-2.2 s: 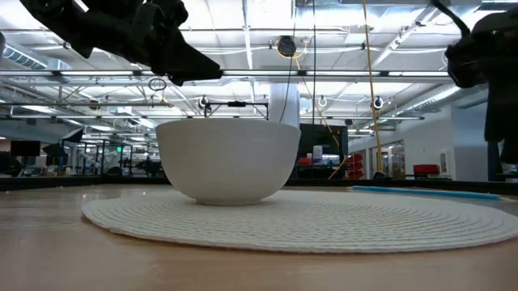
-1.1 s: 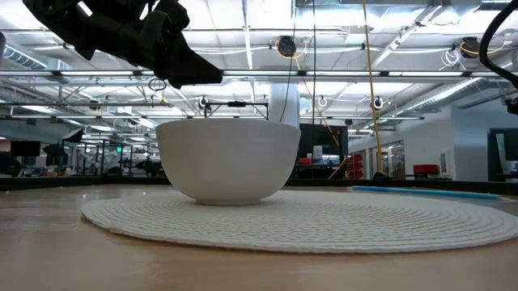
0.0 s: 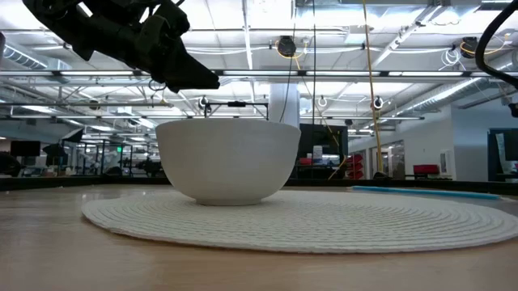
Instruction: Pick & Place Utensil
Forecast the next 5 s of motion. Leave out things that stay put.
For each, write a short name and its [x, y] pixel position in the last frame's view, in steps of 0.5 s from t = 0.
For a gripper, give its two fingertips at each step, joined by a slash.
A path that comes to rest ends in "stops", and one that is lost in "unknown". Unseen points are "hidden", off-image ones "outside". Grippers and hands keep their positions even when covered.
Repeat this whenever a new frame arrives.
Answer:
copper spoon with green handle: hidden hidden hidden hidden [515, 205] [515, 205] [516, 205] [510, 192] [489, 160] [428, 104] [359, 46]
robot's left gripper: [218, 85]/[217, 80] [221, 78]/[220, 72] [224, 69]/[223, 63] [225, 68]/[224, 61] [225, 66]/[224, 60] [224, 70]/[223, 63] [224, 70]/[223, 63] [224, 68]/[223, 61] [225, 64]/[225, 57] [228, 48]/[227, 40] [237, 19]/[233, 7]
robot's right gripper: outside outside outside outside outside outside outside outside outside [422, 100]/[422, 100] [346, 27]/[346, 27]

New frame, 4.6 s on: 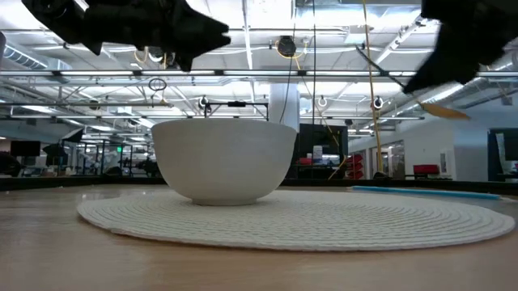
copper spoon with green handle: [413, 92] [346, 34] [307, 39] [298, 49] [297, 54] [292, 51] [286, 49] [267, 48] [237, 60] [224, 83] [213, 106]
robot's left gripper: [229, 39]/[227, 29] [241, 16]/[236, 4] [281, 27]/[279, 8] [287, 28]/[287, 5] [287, 22]/[287, 11] [287, 18]/[287, 17] [287, 17]/[287, 17] [261, 14]/[261, 14] [244, 26]/[244, 26] [229, 64]/[229, 64] [214, 91]/[214, 91]
robot's right gripper: [402, 85]/[402, 85] [339, 24]/[339, 24] [305, 35]/[305, 35] [298, 41]/[298, 41] [296, 45]/[296, 45] [296, 47]/[296, 47] [296, 46]/[297, 49] [310, 39]/[308, 49] [338, 33]/[336, 42] [343, 43]/[340, 51] [343, 43]/[340, 51]

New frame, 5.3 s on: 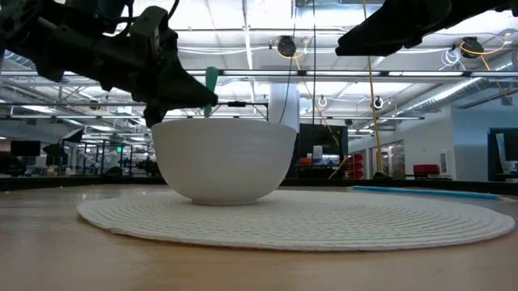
copper spoon with green handle: [206, 120] [214, 129] [214, 141] hidden hidden hidden hidden hidden hidden hidden hidden
robot's left gripper: [215, 101]/[215, 101] [222, 112]/[222, 112] [220, 122]/[221, 119] [219, 125]/[221, 120] [220, 127]/[222, 120] [223, 123]/[226, 119] [205, 49]/[204, 41] [139, 25]/[129, 13] [87, 24]/[68, 9] [22, 46]/outside outside

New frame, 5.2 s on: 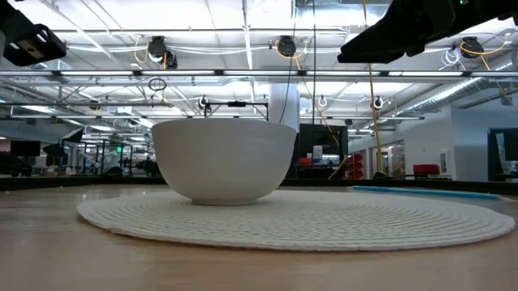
dark gray cup: hidden hidden [9, 113] [50, 112] [111, 78] [178, 39] [250, 37] [263, 67] [265, 105] [264, 131] [258, 140]
robot's left gripper: outside outside [20, 103]/[19, 103] [70, 92]/[70, 92] [113, 67]/[113, 67] [165, 25]/[165, 25] [240, 27]/[240, 27] [244, 63]/[244, 63] [253, 97]/[253, 97] [253, 128]/[253, 128] [252, 132]/[252, 132]
robot's right gripper: [345, 50]/[342, 58] [345, 50]/[342, 58] [345, 51]/[342, 58] [349, 62]/[346, 69] [348, 58]/[345, 66] [347, 55]/[344, 64] [370, 10]/[364, 25] outside/[393, 9] outside/[391, 11] [399, 4]/[392, 20] [398, 3]/[392, 19]

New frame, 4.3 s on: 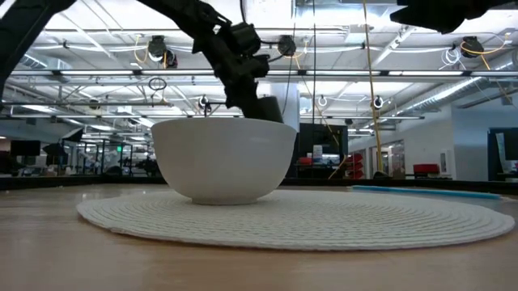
dark gray cup: [266, 128] [260, 137] [254, 145] [254, 145] hidden hidden hidden hidden hidden hidden hidden
robot's left gripper: [259, 117]/[259, 117] [251, 129]/[251, 129] [252, 132]/[252, 132] [252, 133]/[253, 132] [252, 133]/[254, 132] [252, 132]/[255, 130] [250, 103]/[253, 100] [198, 28]/[195, 18] [155, 22]/[145, 10] [153, 57]/[142, 45] [152, 57]/[140, 46]
robot's right gripper: [398, 1]/[392, 17] [398, 4]/[392, 20] [399, 3]/[392, 19] [399, 4]/[393, 21] [399, 6]/[393, 23] [400, 12]/[394, 28] [396, 11]/[391, 28] [365, 16]/[363, 34] [319, 30]/[320, 46] [277, 65]/[286, 74] [268, 110]/[278, 118]

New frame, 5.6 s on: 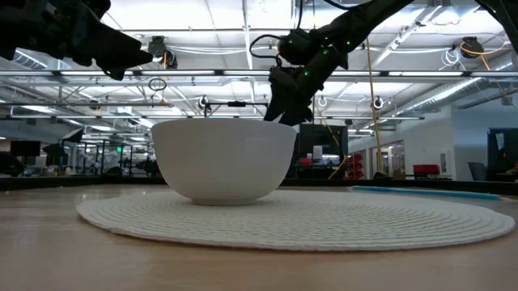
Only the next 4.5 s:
dark gray cup: hidden hidden hidden hidden hidden hidden [307, 102] [321, 98] [340, 93] [343, 122]
robot's left gripper: [152, 57]/[140, 46] [151, 58]/[140, 47] [151, 59]/[140, 48] [151, 59]/[140, 48] [152, 69]/[143, 59] [152, 67]/[143, 56] [153, 64]/[144, 54] [154, 61]/[145, 49] stops
robot's right gripper: [269, 119]/[278, 128] [268, 122]/[275, 129] [271, 125]/[275, 129] [276, 129]/[276, 129] [277, 130]/[277, 130] [280, 121]/[280, 121] [303, 86]/[303, 86] [326, 69]/[326, 69] [333, 65]/[333, 65] [333, 88]/[333, 88]

